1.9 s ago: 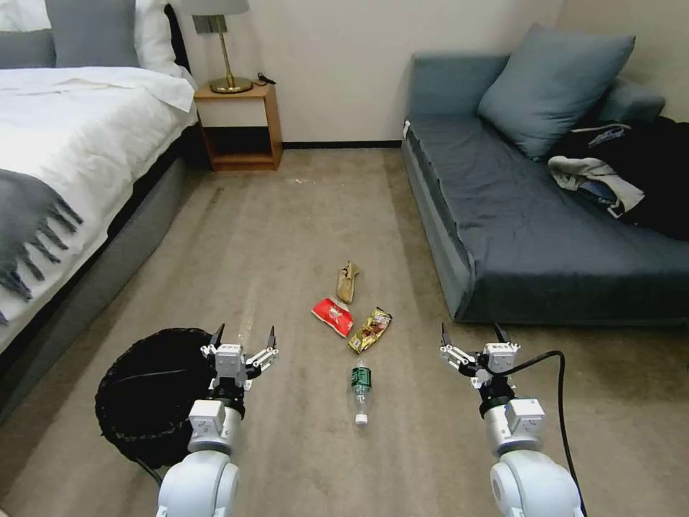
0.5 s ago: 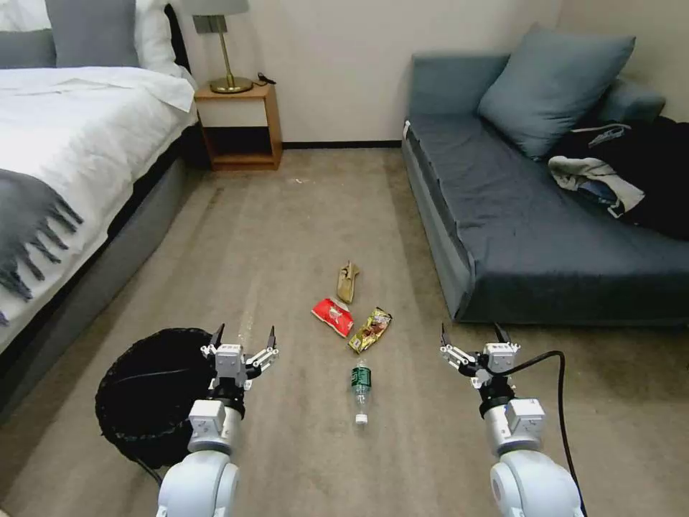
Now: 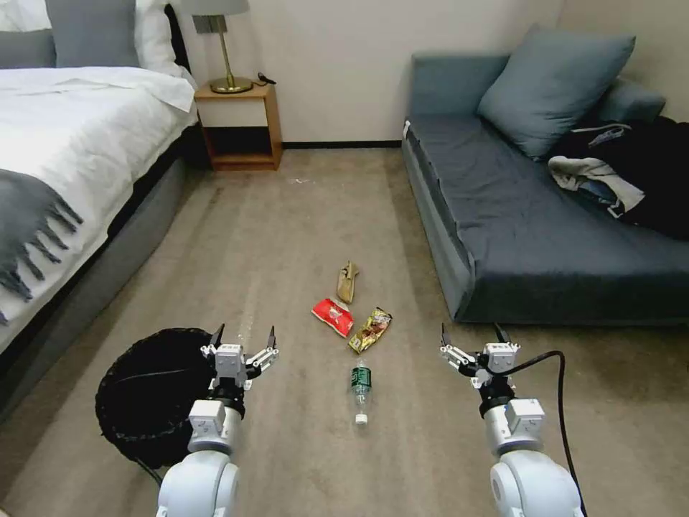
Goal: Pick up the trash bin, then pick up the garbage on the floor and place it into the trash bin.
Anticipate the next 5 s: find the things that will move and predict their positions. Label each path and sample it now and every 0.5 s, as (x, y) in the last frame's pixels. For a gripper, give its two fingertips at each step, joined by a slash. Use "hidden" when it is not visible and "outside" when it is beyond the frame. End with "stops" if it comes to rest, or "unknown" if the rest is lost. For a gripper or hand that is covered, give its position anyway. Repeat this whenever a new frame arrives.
robot's left gripper: (225, 327)/(274, 328) (182, 332)/(235, 326) (94, 351)/(159, 334) (115, 347)/(179, 337) (78, 397)/(134, 362) (60, 437)/(118, 401) (91, 421)/(128, 398) (102, 416)/(111, 411) (84, 381)/(88, 379) (96, 363)/(101, 362) (106, 363)/(111, 363)
robot's right gripper: (495, 324)/(444, 326) (489, 329)/(434, 330) (480, 339)/(421, 340) (475, 321)/(420, 333) (445, 331)/(396, 351) (440, 339)/(391, 359) (437, 342)/(388, 363) (438, 342)/(390, 363) (429, 340)/(383, 357) (398, 359)/(358, 370) (374, 363)/(338, 372)

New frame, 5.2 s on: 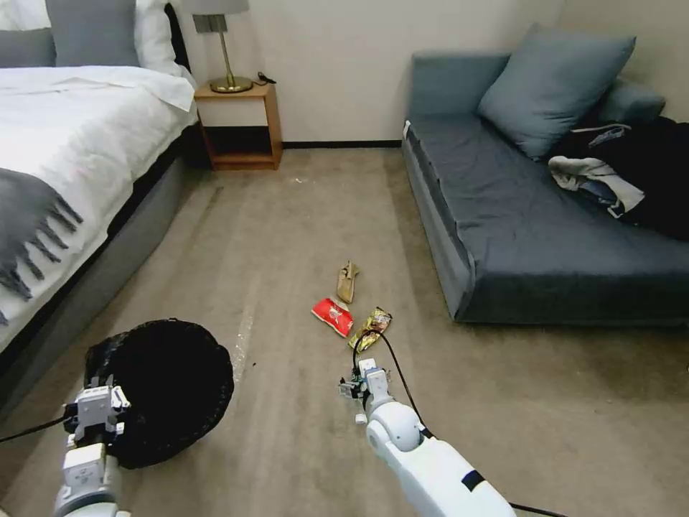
trash bin with black liner: (159, 393) (160, 397) (159, 400) (197, 391) (226, 387) (239, 388) (247, 385) (246, 382) (228, 378) (210, 371) (210, 370)
plastic bottle with green label: (361, 391) (363, 391) (363, 385) (289, 371) (243, 365) (238, 369) (234, 370) (237, 378) (229, 396) (212, 391) (213, 390)
robot's left gripper: (104, 367)/(109, 367) (106, 372)/(110, 371) (105, 374)/(109, 373) (124, 366)/(128, 365) (176, 365)/(179, 364) (184, 366)/(188, 365) (193, 363)/(197, 363) (194, 361)/(198, 361) (175, 357)/(179, 357) (152, 347)/(156, 346) (152, 350)/(156, 349)
robot's right gripper: (377, 368)/(342, 378) (374, 383)/(353, 390) (363, 376)/(356, 379) (287, 360)/(279, 365) (252, 369)/(243, 376) (254, 370)/(247, 379) (243, 369)/(236, 381) (262, 350)/(238, 384) (314, 323)/(278, 357) (435, 319)/(389, 332) (493, 320)/(445, 326)

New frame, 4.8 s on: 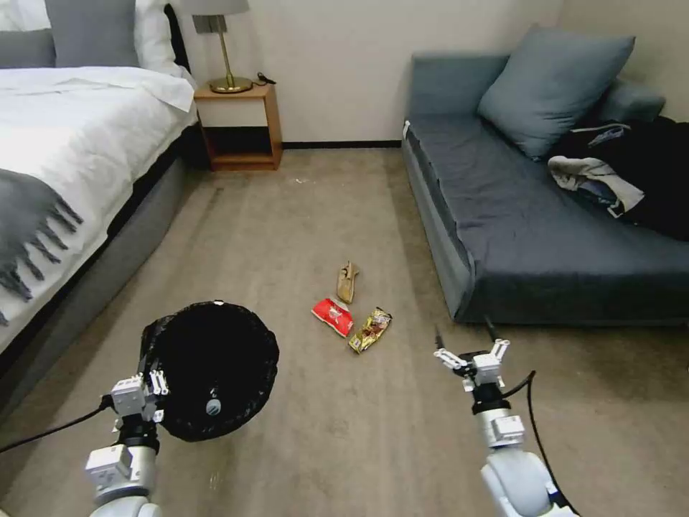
plastic bottle with green label: (213, 390) (213, 390) (206, 393) (199, 395) stops
gold snack wrapper: (370, 330) (370, 330) (371, 343) (372, 357) (373, 373) (374, 389) (376, 410) (376, 417) stops
red snack wrapper: (333, 317) (333, 317) (333, 329) (333, 341) (332, 357) (331, 372) (331, 392) stops
crumpled brown paper bag: (347, 282) (347, 282) (347, 292) (347, 303) (346, 315) (346, 327) (347, 343) stops
robot's right gripper: (480, 318)/(432, 327) (489, 326)/(442, 331) (477, 324)/(431, 331) (477, 320)/(431, 327) (465, 322)/(420, 331) (460, 322)/(416, 331) (457, 323)/(413, 333) (436, 351)/(397, 363) (409, 395)/(374, 405) (406, 398)/(380, 407) (397, 401)/(382, 407)

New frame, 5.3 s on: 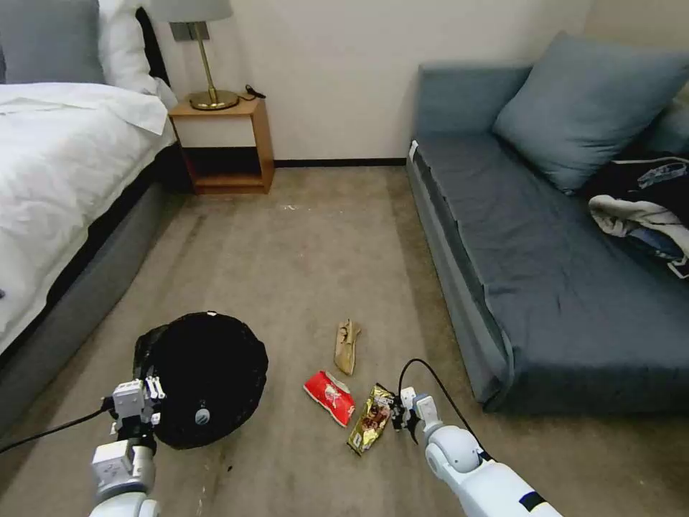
trash bin with black liner: (201, 380) (210, 380) (218, 379) (226, 379) (229, 380) (218, 373) (202, 364) (183, 364) (172, 372) (177, 375) (185, 374)
plastic bottle with green label: (202, 400) (211, 400) (220, 400) (229, 400) (231, 401) hidden hidden hidden hidden hidden hidden
gold snack wrapper: (372, 419) (328, 392) (284, 365) (248, 347) (253, 372) (245, 372) (228, 364) (203, 371) (186, 380) (189, 383) (197, 382)
robot's left gripper: (147, 358)/(151, 357) (152, 359)/(156, 358) (162, 364)/(166, 363) (171, 357)/(174, 356) (177, 359)/(181, 358) (158, 356)/(162, 355) (138, 349)/(142, 348) (132, 358)/(135, 356) (109, 355)/(113, 354) (120, 359)/(124, 358) (128, 362)/(132, 361)
robot's right gripper: (395, 402)/(390, 404) (386, 378)/(386, 378) (323, 317)/(323, 317) (276, 332)/(276, 332) (270, 352)/(265, 357) (311, 334)/(286, 352) (371, 335)/(335, 355) (372, 344)/(335, 366) (378, 355)/(342, 376) (360, 365)/(332, 391) (355, 363)/(330, 388)

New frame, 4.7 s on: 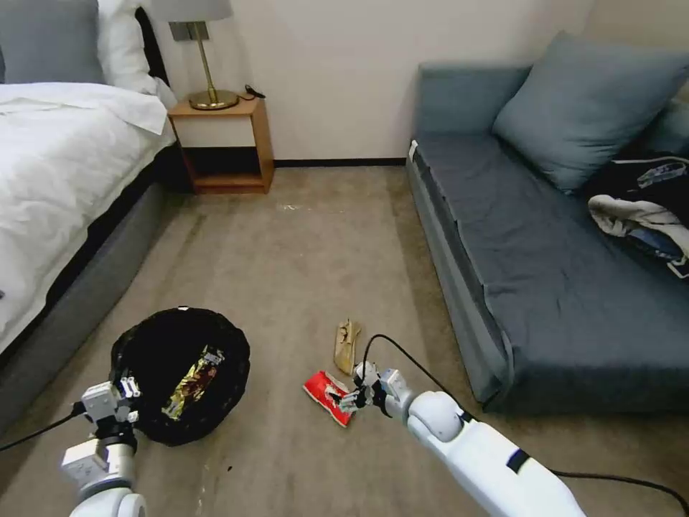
trash bin with black liner: (181, 375) (187, 374) (188, 376) (196, 376) (205, 377) (215, 378) (209, 376) (199, 373) (188, 371) (183, 375) (183, 379)
gold snack wrapper: (194, 382) (199, 382) (201, 383) (207, 385) (214, 388) (221, 390) (212, 389) (198, 387) (187, 385) (183, 390) (183, 394)
red snack wrapper: (331, 397) (331, 397) (331, 398) (300, 387) (261, 373) (223, 358) (207, 366) (196, 379) (186, 383) (183, 387) (183, 391)
robot's left gripper: (121, 360)/(125, 359) (130, 360)/(134, 359) (132, 361)/(136, 359) (133, 361)/(137, 360) (139, 366)/(142, 365) (153, 361)/(157, 360) (160, 361)/(163, 360) (157, 361)/(161, 359) (134, 346)/(138, 345) (125, 360)/(129, 359) (124, 363)/(128, 362)
robot's right gripper: (356, 367)/(331, 394) (350, 373)/(332, 393) (343, 384)/(337, 390) (330, 374)/(330, 374) (275, 340)/(275, 340) (238, 353)/(238, 354) (239, 363)/(235, 367) (248, 353)/(230, 378) (330, 331)/(293, 355) (368, 352)/(328, 367) (355, 334)/(322, 346)

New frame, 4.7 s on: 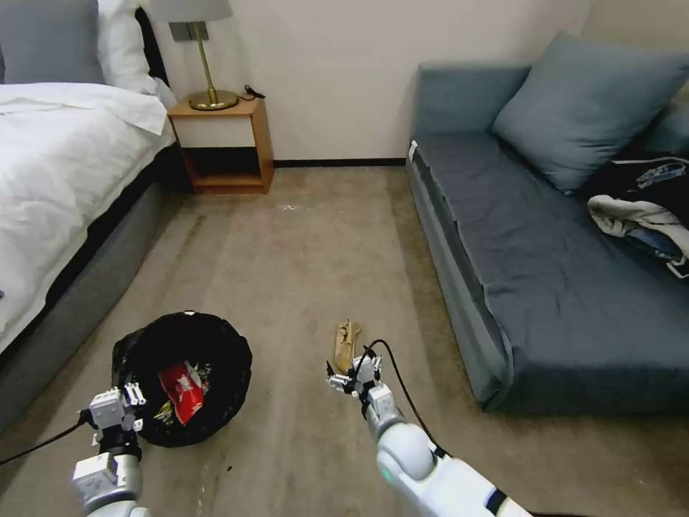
trash bin with black liner: (183, 378) (184, 379) (185, 380) (186, 381) (190, 382) (201, 379) (217, 372) (217, 371) (202, 363) (190, 357) (198, 368)
gold snack wrapper: (183, 393) (184, 394) (185, 394) (186, 395) (191, 396) (205, 395) (225, 390) (223, 390) (216, 380) (210, 373) (211, 386)
red snack wrapper: (183, 391) (183, 392) (184, 392) (186, 392) (191, 393) (206, 391) (229, 387) (228, 385) (222, 374) (216, 367) (216, 380)
crumpled brown paper bag: (347, 347) (347, 347) (347, 347) (347, 348) (329, 334) (284, 320) (234, 343) (218, 373) (206, 387) (198, 381) (196, 394)
robot's left gripper: (125, 363)/(129, 362) (126, 363)/(130, 362) (127, 365)/(131, 364) (130, 366)/(134, 364) (130, 366)/(134, 365) (139, 365)/(143, 364) (155, 358)/(159, 356) (156, 357)/(160, 355) (136, 351)/(139, 349) (131, 378)/(132, 375) (135, 392)/(142, 380)
robot's right gripper: (364, 348)/(328, 363) (348, 329)/(316, 340) (348, 337)/(324, 348) (350, 347)/(343, 351) (339, 337)/(339, 337) (277, 323)/(277, 323) (240, 365)/(239, 365) (237, 374)/(233, 379) (266, 336)/(240, 361) (370, 299)/(327, 322) (385, 300)/(341, 324)

